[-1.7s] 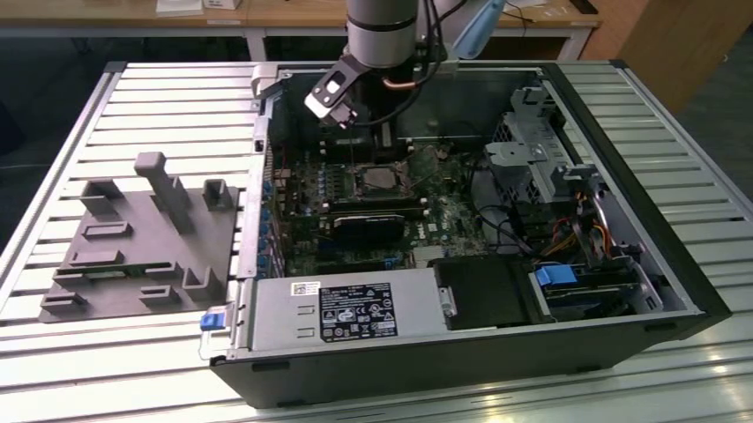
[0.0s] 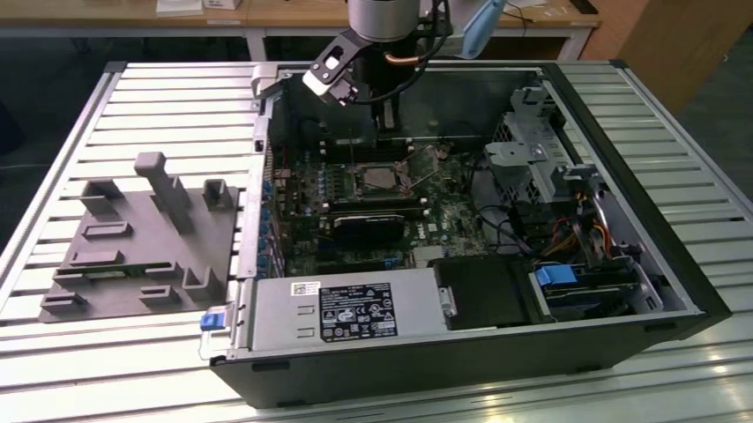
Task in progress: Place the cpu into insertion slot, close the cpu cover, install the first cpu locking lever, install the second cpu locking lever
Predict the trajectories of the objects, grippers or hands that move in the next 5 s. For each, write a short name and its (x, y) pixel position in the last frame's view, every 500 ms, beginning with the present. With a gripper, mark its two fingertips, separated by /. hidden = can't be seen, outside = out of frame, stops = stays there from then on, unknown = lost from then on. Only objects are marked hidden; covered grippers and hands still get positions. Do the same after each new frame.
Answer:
gripper: (385, 148)/(385, 148) (385, 148)/(385, 147) (385, 148)/(385, 147) (388, 148)/(388, 147) (396, 147)/(396, 147) (406, 147)/(406, 147) (416, 147)/(416, 146) (428, 146)/(428, 146) (440, 146)/(440, 146) (450, 146)/(450, 145) (453, 147)/(453, 146)

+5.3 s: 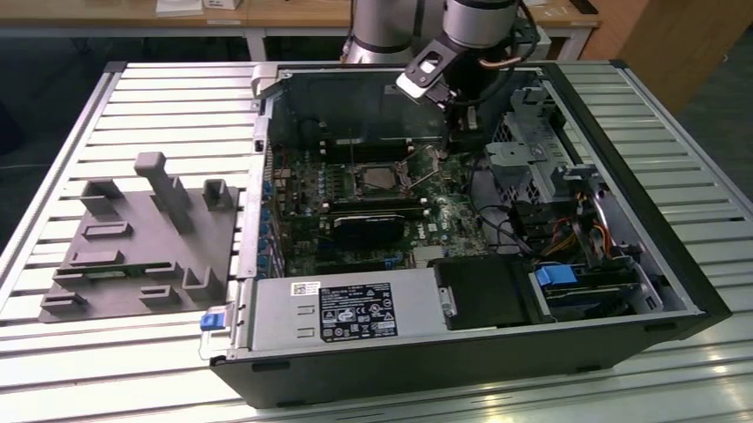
gripper: (453, 149)/(453, 149) (452, 153)/(452, 153) (450, 157)/(450, 157) (450, 160)/(450, 160) (450, 161)/(449, 161) (450, 161)/(449, 161) (449, 161)/(449, 161) (446, 162)/(446, 161) (443, 162)/(443, 161) (442, 162)/(442, 161) (435, 162)/(435, 162)

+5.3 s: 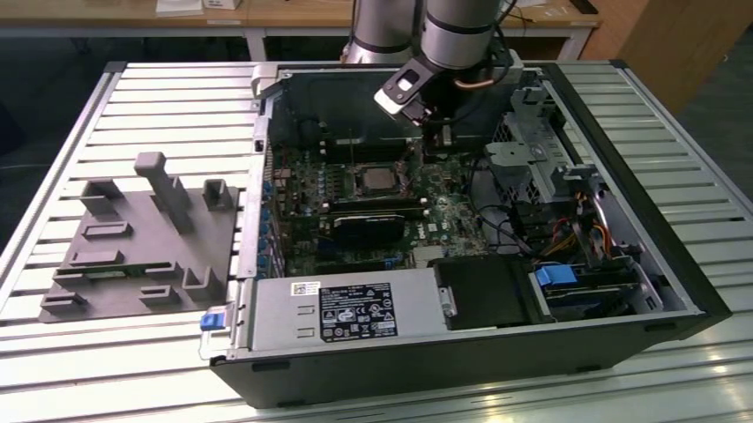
metal cpu locking lever: (413, 175) (411, 175) (408, 174) (406, 174) (404, 174) (402, 175) (397, 176) (394, 177) stops
gripper: (429, 162)/(429, 162) (422, 163)/(421, 162) (417, 163)/(417, 162) (413, 163)/(413, 163) (410, 163)/(410, 163) (406, 163)/(406, 163) (395, 165)/(395, 165) (390, 166)/(390, 166) (387, 168)/(387, 167) stops

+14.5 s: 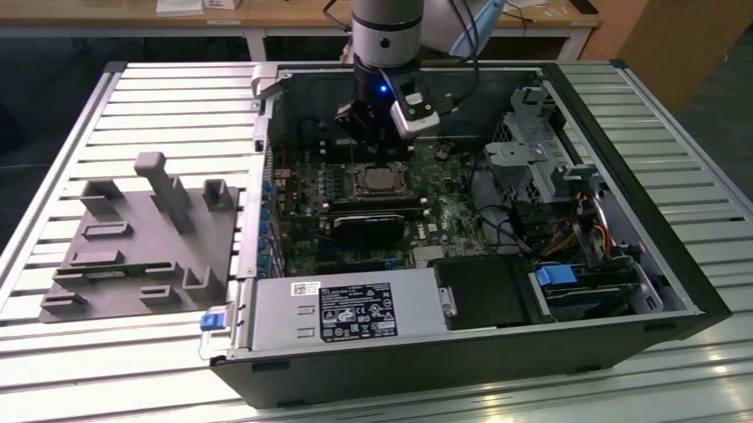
gripper: (383, 163)/(383, 163) (384, 159)/(383, 159) (384, 158)/(383, 158) (384, 157)/(383, 157) (383, 157)/(382, 157) (378, 158)/(377, 158) (367, 158)/(367, 158) (356, 158)/(355, 158) (348, 159)/(347, 159) (344, 156)/(344, 156) (343, 149)/(343, 149)

